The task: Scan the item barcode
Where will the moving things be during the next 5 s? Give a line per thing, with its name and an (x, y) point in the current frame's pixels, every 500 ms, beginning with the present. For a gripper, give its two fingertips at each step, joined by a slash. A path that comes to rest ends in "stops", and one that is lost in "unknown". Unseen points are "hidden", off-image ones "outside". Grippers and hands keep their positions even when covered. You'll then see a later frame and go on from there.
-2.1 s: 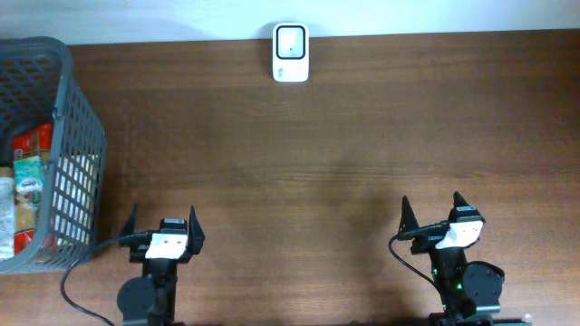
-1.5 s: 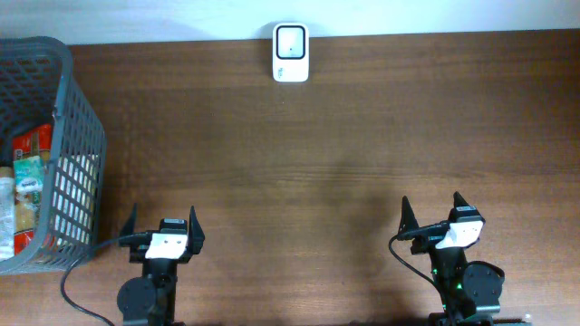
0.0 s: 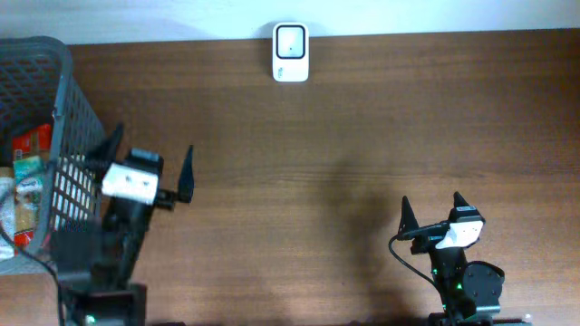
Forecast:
teal tissue pack: (28, 175) hidden hidden (28, 175) (65, 166) (125, 152) (186, 138) (221, 144) (240, 164) (258, 184) (266, 192)
robot's left gripper: (122, 127)/(187, 145) (138, 64)/(196, 90) outside/(72, 42) outside (5, 162)/(42, 143) (31, 169)/(32, 169) (43, 61)/(45, 60) (265, 182)/(270, 182) (107, 66)/(157, 54) outside/(14, 122) outside/(39, 161)

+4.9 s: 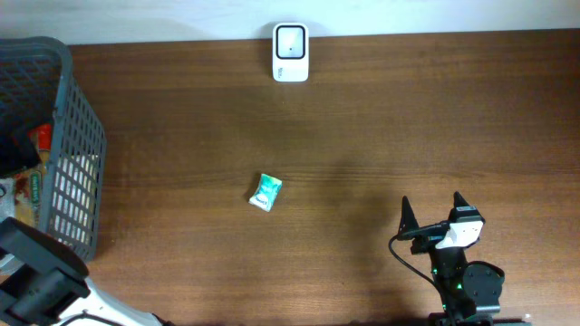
teal tissue pack: (266, 192) (266, 192) (266, 192) (266, 192) (266, 192) (291, 196) stops
orange spaghetti packet: (29, 190) (29, 190) (26, 187) (65, 95) (237, 142) (256, 171) stops
white tube with gold cap: (5, 214) (5, 214) (5, 214) hidden (7, 214) (7, 214) (7, 214) (7, 214) (6, 195) (3, 149) (173, 127)
robot's left gripper: outside/(32, 156) (14, 193)/(50, 181) (30, 191)/(37, 189) outside (236, 138)/(242, 138) (225, 150)/(265, 153) outside/(3, 83) outside/(24, 162) (1, 216)/(20, 209) outside (168, 123)/(168, 123)

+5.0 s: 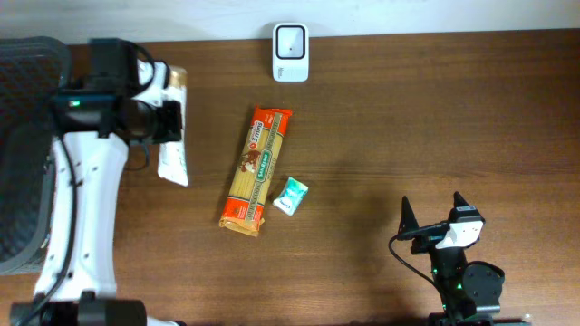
teal tissue pack: (291, 196) (293, 196) (307, 201) (321, 206) (332, 209) (332, 209) (332, 209) (332, 209) (332, 209) (364, 212) (367, 214)
orange spaghetti packet: (256, 171) (268, 171) (284, 176) (299, 180) (310, 184) (310, 184) (310, 184) (310, 184) (310, 184) (336, 187) (340, 188)
white tube with gold cap: (173, 127) (234, 179) (249, 183) (264, 187) (275, 190) (275, 190) (275, 190) (275, 190) (275, 190) (306, 197) (308, 197)
pale yellow snack bag: hidden (72, 197) (72, 197) (72, 197) (72, 197) (79, 196) (41, 139) (99, 88) (226, 155) (277, 184) (278, 188)
robot's left gripper: (168, 123)/(168, 123) (235, 175)/(235, 175) (248, 178)/(288, 182) outside/(29, 64) outside/(17, 121) (56, 199)/(94, 184) (57, 175)/(58, 175) (52, 50)/(55, 49) (226, 153)/(228, 153) (277, 184)/(279, 183) (208, 109)/(256, 108)

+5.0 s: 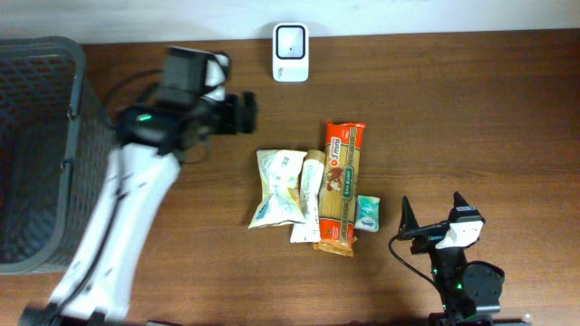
teal tissue pack: (367, 214) (367, 214) (367, 214) (367, 214) (367, 214) hidden hidden hidden hidden (374, 200) (380, 193)
robot's left gripper: (208, 109)/(256, 108) (60, 105)/(118, 91) stops
robot's right gripper: (405, 197)/(452, 193) (405, 197)/(452, 193) (405, 197)/(452, 193) (405, 197)/(452, 193) (385, 200)/(426, 190) (366, 219)/(383, 223) (363, 188)/(382, 187) (382, 201)/(399, 196) (395, 207)/(395, 207) (382, 191)/(397, 197) (384, 204)/(386, 204)

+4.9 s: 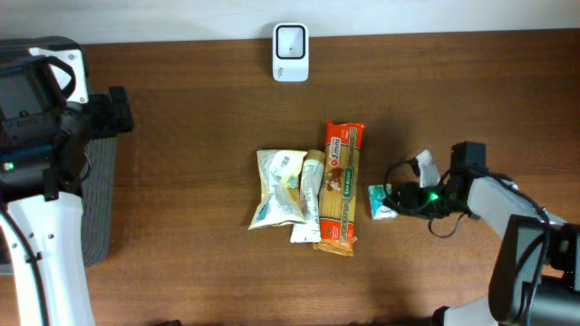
teal tissue pack: (382, 202) (372, 158) hidden hidden hidden hidden (435, 166) (442, 191) (447, 206) stops
pale yellow snack bag: (278, 188) (278, 188) (278, 188) (278, 188) (278, 188) (278, 188) (278, 188) (278, 188) (276, 189) (271, 191) (266, 193)
robot's right gripper: (384, 200)/(394, 202) (377, 159)/(377, 159) (409, 137)/(409, 137) (307, 41)/(307, 41) (296, 35)/(296, 35) (377, 68)/(377, 67) (430, 168)/(450, 178) (321, 177)/(338, 177) (337, 180)/(337, 180) (313, 177)/(324, 173) (308, 182)/(325, 174)

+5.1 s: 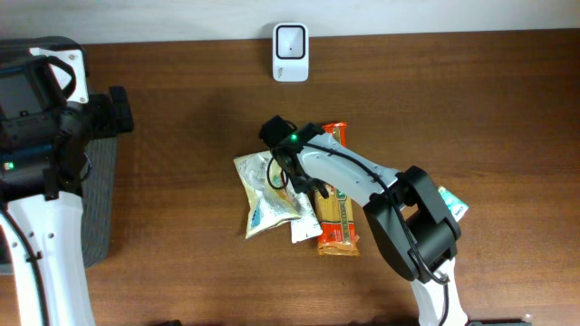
orange spaghetti packet: (333, 189) (330, 187) (335, 188) (336, 190) (323, 193) (319, 185) (331, 138) (316, 105) (301, 71) (355, 53) (411, 169)
white tube with gold cap: (299, 197) (282, 199) (275, 199) stops
pale yellow snack bag: (266, 194) (246, 199) (238, 201) stops
robot's right gripper: (313, 179)/(326, 173) (294, 172)/(294, 172) (355, 168)/(377, 171) (332, 180)/(349, 182) (324, 189)/(332, 190) (328, 181)/(328, 181) (343, 124)/(343, 124) (313, 17)/(313, 17) (283, 30)/(283, 30) (389, 77)/(389, 76) (431, 153)/(465, 171)

